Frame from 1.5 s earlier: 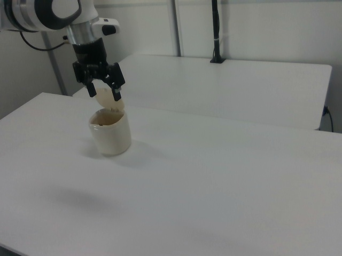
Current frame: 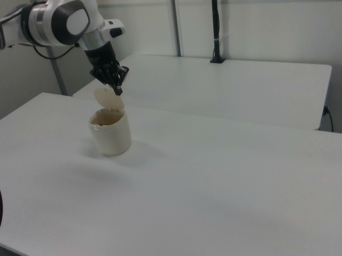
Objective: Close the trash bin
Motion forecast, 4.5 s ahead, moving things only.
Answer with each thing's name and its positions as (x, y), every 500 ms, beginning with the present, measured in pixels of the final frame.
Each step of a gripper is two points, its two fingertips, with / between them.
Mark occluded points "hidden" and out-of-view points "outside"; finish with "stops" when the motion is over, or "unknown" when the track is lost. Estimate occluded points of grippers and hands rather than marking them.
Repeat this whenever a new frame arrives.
cream trash bin lid: (110, 100) (110, 100) (109, 101) (109, 106) (108, 112) (107, 117) stops
gripper: (120, 94)/(120, 94) (111, 77)/(111, 77) (110, 87)/(110, 87) (103, 108)/(103, 108) (105, 121)/(104, 121) (105, 120)/(105, 120) (112, 109)/(111, 109) (115, 102)/(110, 101) (121, 100)/(103, 99) (122, 99)/(100, 97)

